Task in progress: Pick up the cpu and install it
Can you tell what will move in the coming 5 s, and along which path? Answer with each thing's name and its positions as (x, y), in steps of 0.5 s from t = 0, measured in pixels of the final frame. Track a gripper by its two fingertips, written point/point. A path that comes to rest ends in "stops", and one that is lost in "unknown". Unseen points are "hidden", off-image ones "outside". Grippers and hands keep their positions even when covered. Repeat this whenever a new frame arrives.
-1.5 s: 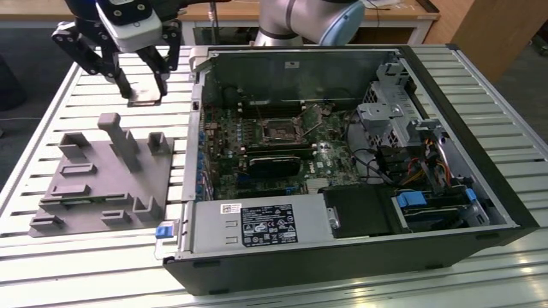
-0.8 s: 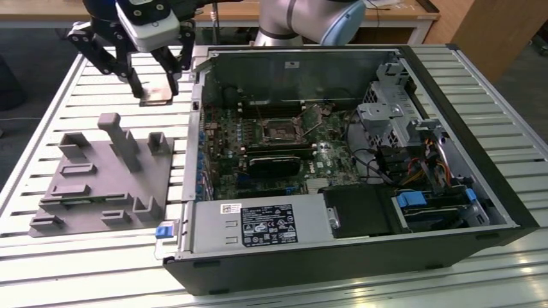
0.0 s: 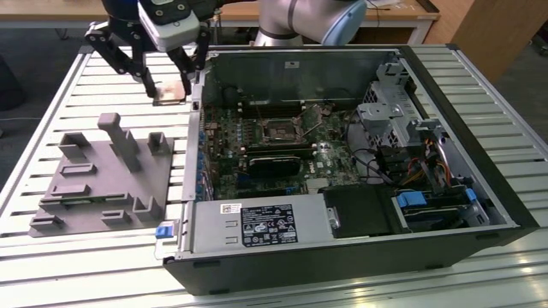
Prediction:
silver square CPU: (169, 93) (177, 93) (185, 93) (192, 92) (200, 92) (207, 91) (215, 91) (222, 90) (230, 90) (237, 89) (243, 88)
gripper: (188, 97)/(157, 99) (196, 97)/(165, 99) (204, 97)/(174, 99) (210, 97)/(180, 98) (216, 96)/(186, 98) (225, 96)/(195, 98) (231, 96)/(202, 98) (238, 95)/(209, 97) (246, 95)/(217, 97) (253, 95)/(224, 96) (259, 92)/(230, 94)

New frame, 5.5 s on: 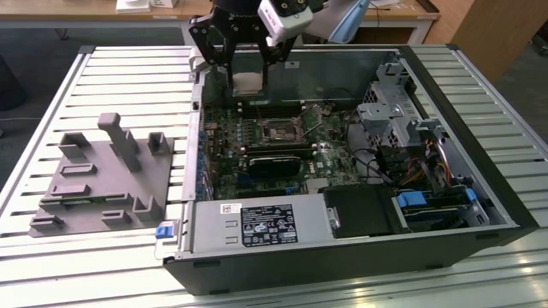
silver square CPU: (247, 84) (254, 81) (261, 78) (265, 76) (271, 73) (277, 70) (283, 68) (288, 67) (294, 65) stops
gripper: (262, 88)/(234, 90) (267, 86)/(240, 87) (273, 84)/(246, 85) (278, 80)/(251, 82) (283, 77)/(257, 79) (289, 74)/(263, 76) (295, 72)/(269, 73) (301, 70)/(276, 71) (305, 69)/(279, 71) stops

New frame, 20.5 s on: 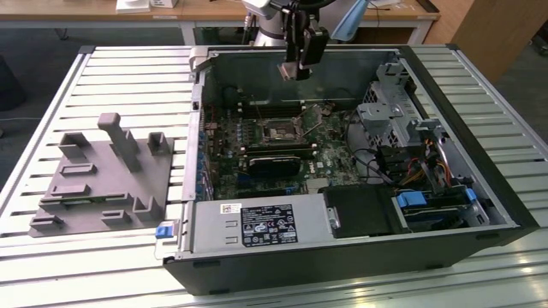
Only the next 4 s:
silver square CPU: (293, 70) (293, 71) (293, 72) (293, 73) (292, 75) (292, 77) (292, 80) (292, 84) (291, 87)
gripper: (301, 83)/(292, 68) (301, 84)/(292, 69) (300, 85)/(292, 69) (300, 86)/(292, 71) (300, 87)/(292, 72) (300, 89)/(292, 74) (299, 92)/(292, 77) (298, 96)/(292, 81) (298, 100)/(291, 85)

